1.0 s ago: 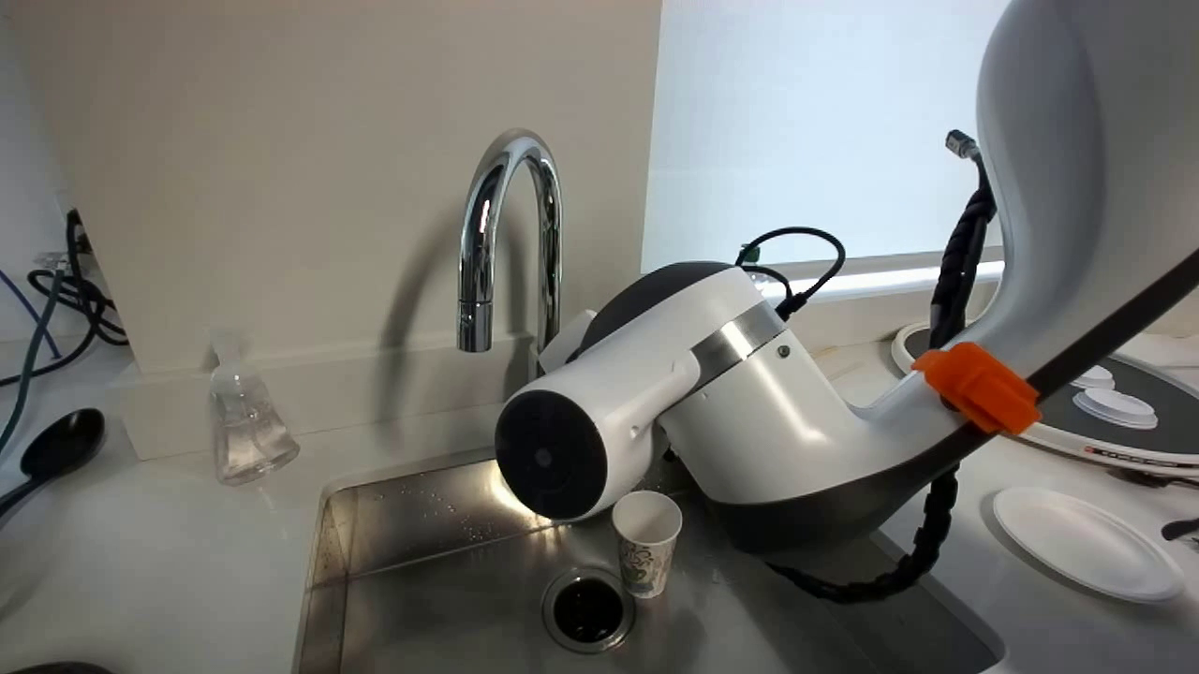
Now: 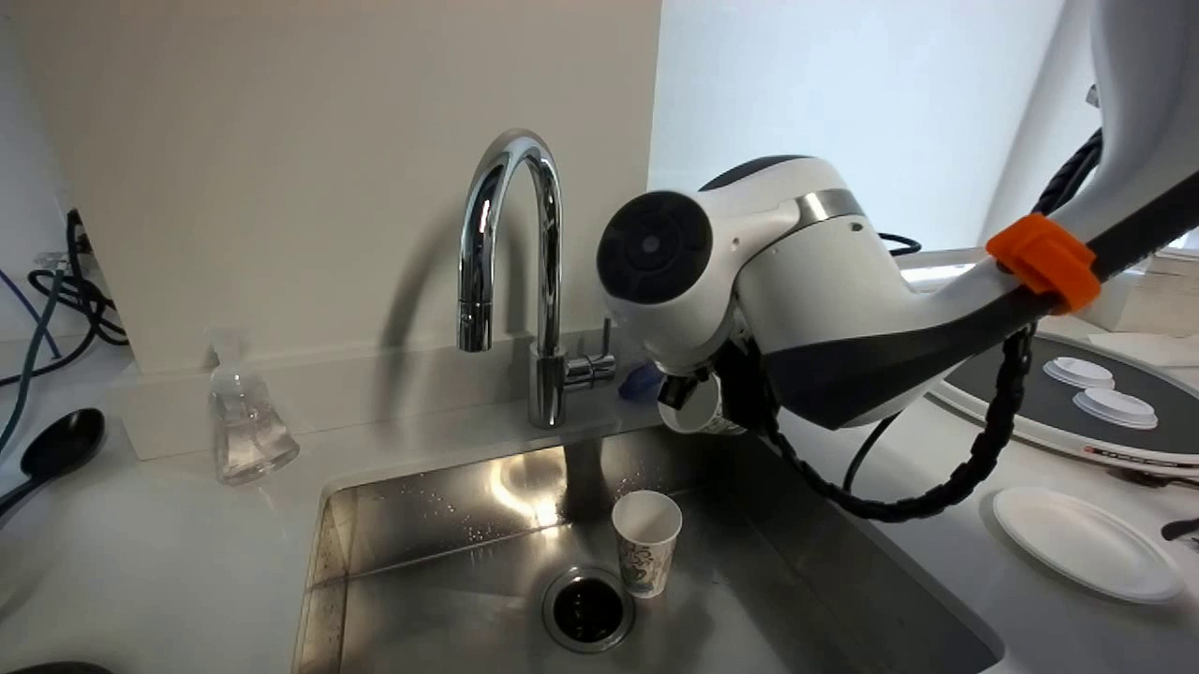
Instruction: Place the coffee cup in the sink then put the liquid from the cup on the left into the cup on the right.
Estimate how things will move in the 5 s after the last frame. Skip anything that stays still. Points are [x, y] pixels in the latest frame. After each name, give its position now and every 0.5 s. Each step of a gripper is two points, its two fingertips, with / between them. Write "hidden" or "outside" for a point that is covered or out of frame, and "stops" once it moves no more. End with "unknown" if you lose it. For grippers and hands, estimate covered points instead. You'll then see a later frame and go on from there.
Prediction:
patterned paper cup: [706, 404] [727, 390] [762, 380] [780, 378] [794, 389] [807, 397] [814, 399] stops
gripper: [698, 365]/[697, 367] [729, 353]/[727, 355] [776, 341]/[774, 343] [802, 342]/[800, 342] [820, 359]/[817, 360] [834, 370]/[831, 370] [846, 375]/[843, 375] [875, 385]/[838, 385] [896, 365]/[824, 365] [895, 330]/[823, 331] [878, 313]/[807, 322]

